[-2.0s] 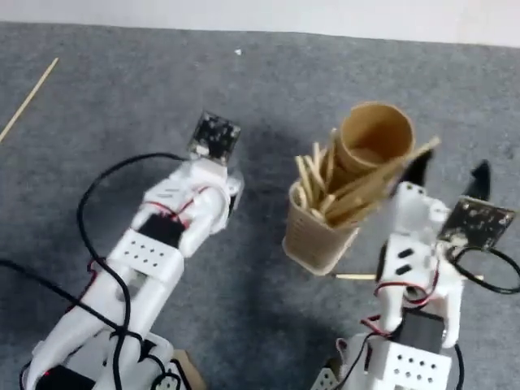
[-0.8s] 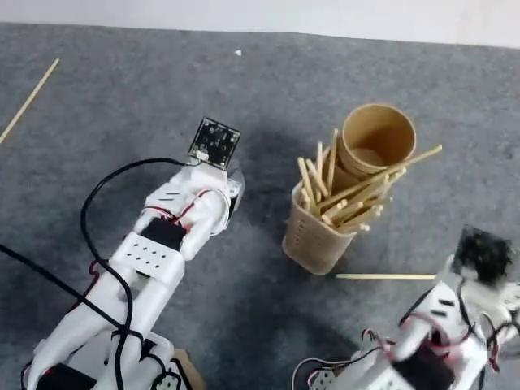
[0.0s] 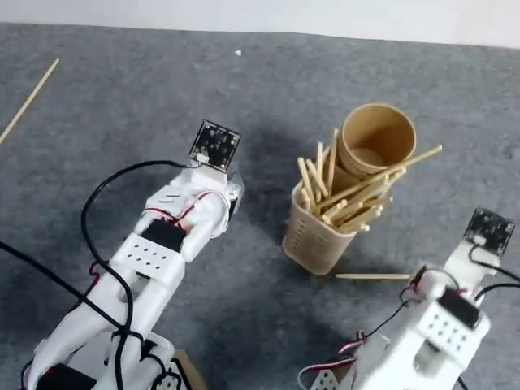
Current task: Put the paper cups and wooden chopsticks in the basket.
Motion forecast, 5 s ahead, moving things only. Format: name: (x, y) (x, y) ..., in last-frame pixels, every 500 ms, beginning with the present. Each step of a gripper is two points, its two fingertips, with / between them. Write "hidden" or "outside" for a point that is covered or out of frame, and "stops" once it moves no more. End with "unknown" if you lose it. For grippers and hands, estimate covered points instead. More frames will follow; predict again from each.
wooden chopstick: (409, 276) (413, 270) (415, 267) (414, 268) (414, 266) (415, 263) hidden (414, 110) (370, 195) (364, 200) (362, 206)
left gripper: (227, 170)/(238, 172) (235, 173)/(246, 176) (240, 175)/(250, 179) (240, 175)/(250, 179) (240, 175)/(250, 179) (240, 175)/(250, 179) (240, 175)/(250, 179) (235, 174)/(246, 177) (219, 169)/(232, 173) outside outside
right gripper: (443, 268)/(486, 291) (440, 264)/(477, 288) (432, 258)/(463, 284) (424, 255)/(449, 279) (425, 256)/(440, 270) (443, 235)/(448, 241) (496, 140)/(499, 145) (406, 97)/(426, 102) (375, 146)/(416, 151) (373, 180)/(436, 185) (373, 205)/(452, 210)

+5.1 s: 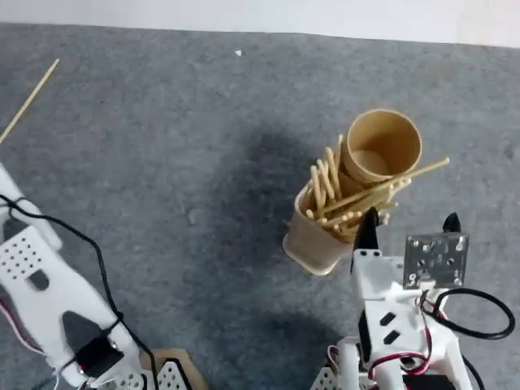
wooden chopstick: (363, 208) (363, 208) (363, 208) (363, 208) (363, 208) (363, 208) (363, 208) (371, 212) (390, 223) (376, 210) (358, 197)
wooden chopstick: (27, 103) (27, 103) hidden hidden hidden (26, 116) (19, 118) (15, 120) hidden hidden (261, 74)
beige plastic basket: (343, 211) (343, 211) (343, 211) (343, 211) (343, 211) (343, 211) (343, 211) (348, 213) (360, 216) (350, 211) (338, 206)
stack of brown paper cups: (382, 150) (382, 150) (382, 150) (382, 150) (382, 150) (382, 150) (382, 150) (392, 155) (417, 168) (397, 155) (374, 141)
left gripper: outside outside outside (12, 130)/(42, 130) (17, 134)/(38, 133) (24, 136)/(33, 135) (19, 138)/(26, 137) (25, 120)/(33, 119) (50, 71)/(60, 71) (126, 93)/(136, 95) (212, 130)/(221, 134)
right gripper: (373, 208)/(453, 213) (373, 208)/(453, 213) (373, 208)/(453, 213) (373, 208)/(453, 213) (373, 208)/(453, 213) (373, 208)/(453, 213) (373, 208)/(453, 213) (388, 214)/(466, 225) (424, 229)/(499, 254) (420, 213)/(501, 238) (419, 198)/(502, 230)

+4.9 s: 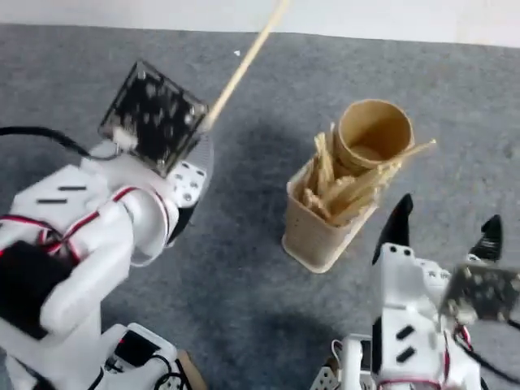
wooden chopstick: (357, 196) (360, 203) (360, 203) (360, 203) (360, 203) (358, 204) (355, 205) (357, 209) (366, 212) stops
wooden chopstick: (240, 71) (344, 82) (427, 96) (404, 92) (385, 93) (378, 117) (373, 142) (374, 170) (364, 192) (305, 213) (253, 261)
beige plastic basket: (337, 206) (340, 207) (340, 207) (340, 207) (339, 207) (339, 208) (337, 209) (340, 211) (345, 214) stops
stack of brown paper cups: (373, 140) (379, 144) (379, 144) (379, 144) (378, 144) (377, 145) (374, 147) (379, 153) (390, 160) stops
left gripper: (197, 125)/(207, 129) (268, 149)/(278, 154) (345, 150)/(354, 156) (343, 147)/(352, 151) (339, 147)/(349, 151) (332, 162)/(342, 167) (322, 175)/(332, 181) (299, 171)/(313, 183) (274, 169)/(295, 186) (238, 185)/(259, 204) (199, 196)/(220, 214)
right gripper: (409, 194)/(497, 215) (459, 214)/(518, 288) (442, 224)/(518, 266) (428, 226)/(501, 262) (418, 227)/(485, 259) (418, 227)/(485, 259) (418, 227)/(485, 259) (418, 227)/(485, 259) (418, 227)/(485, 259) (417, 229)/(484, 260) (408, 243)/(473, 270)

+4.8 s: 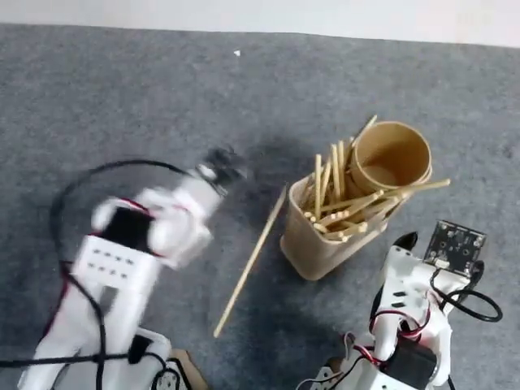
wooden chopstick: (251, 262) (257, 261) (257, 261) (253, 236) (249, 211) (259, 187) (279, 163) (320, 119) (343, 105) (338, 124) (351, 124)
left gripper: (203, 191)/(223, 207) (192, 203)/(216, 223) (236, 252)/(258, 270) (233, 234)/(249, 247) (230, 217)/(239, 225) (243, 179)/(251, 186) (266, 127)/(277, 135) (316, 63)/(327, 72) (339, 45)/(349, 52) (342, 65)/(352, 72) (356, 66)/(366, 74)
right gripper: (415, 232)/(482, 262) (397, 260)/(460, 283) (396, 261)/(459, 284) (396, 261)/(459, 284) (396, 261)/(459, 284) (396, 261)/(459, 284) (396, 261)/(459, 284) (396, 261)/(459, 284) (394, 260)/(457, 282) stops

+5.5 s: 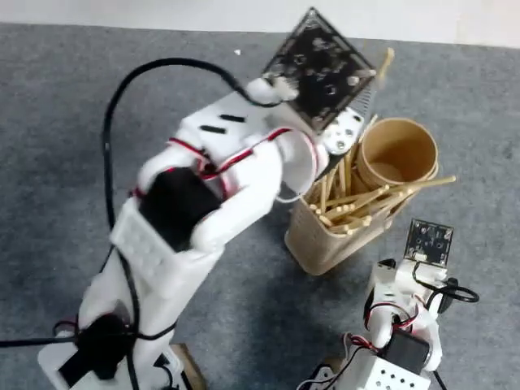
wooden chopstick: (370, 207) (370, 207) (370, 207) (370, 207) (361, 191) (352, 179) (365, 201) (370, 207) stops
wooden chopstick: (364, 124) (371, 158) (378, 185) (382, 184) (364, 176) (341, 174) (351, 195) (356, 201) stops
beige plastic basket: (350, 209) (350, 209) (350, 209) (350, 209) (345, 202) (340, 196) (348, 206) stops
stack of brown paper cups: (396, 157) (396, 157) (396, 157) (396, 157) (385, 145) (376, 136) (390, 151) (395, 155) stops
left gripper: (370, 67)/(380, 76) (330, 44)/(355, 53) (269, 39)/(303, 48) (174, 103)/(201, 108) (168, 149)/(192, 153) (203, 171)/(224, 179) (251, 192)/(269, 207) (233, 201)/(251, 214) (195, 213)/(211, 222) (156, 225)/(171, 229) (157, 236)/(172, 240)
right gripper: (392, 259)/(455, 280) (392, 259)/(455, 280) (395, 259)/(458, 280) (420, 233)/(485, 256) (425, 171)/(499, 195) (396, 146)/(476, 168) (416, 166)/(493, 189) (429, 185)/(500, 210) (399, 221)/(457, 238) (370, 258)/(414, 266) (367, 264)/(411, 272)

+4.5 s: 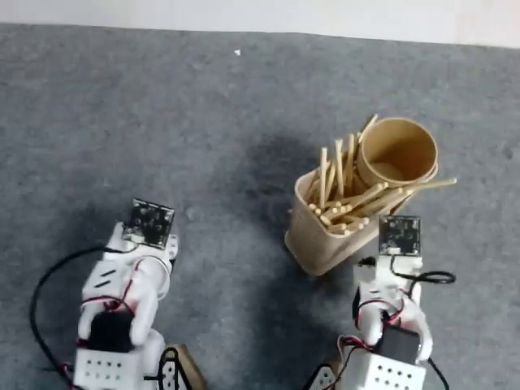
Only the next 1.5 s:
left gripper: (156, 225)/(171, 229) (157, 236)/(172, 240) (159, 246)/(173, 251) (160, 254)/(174, 259)
right gripper: (370, 258)/(414, 266) (367, 264)/(411, 272) (364, 270)/(407, 278) (362, 275)/(405, 282)

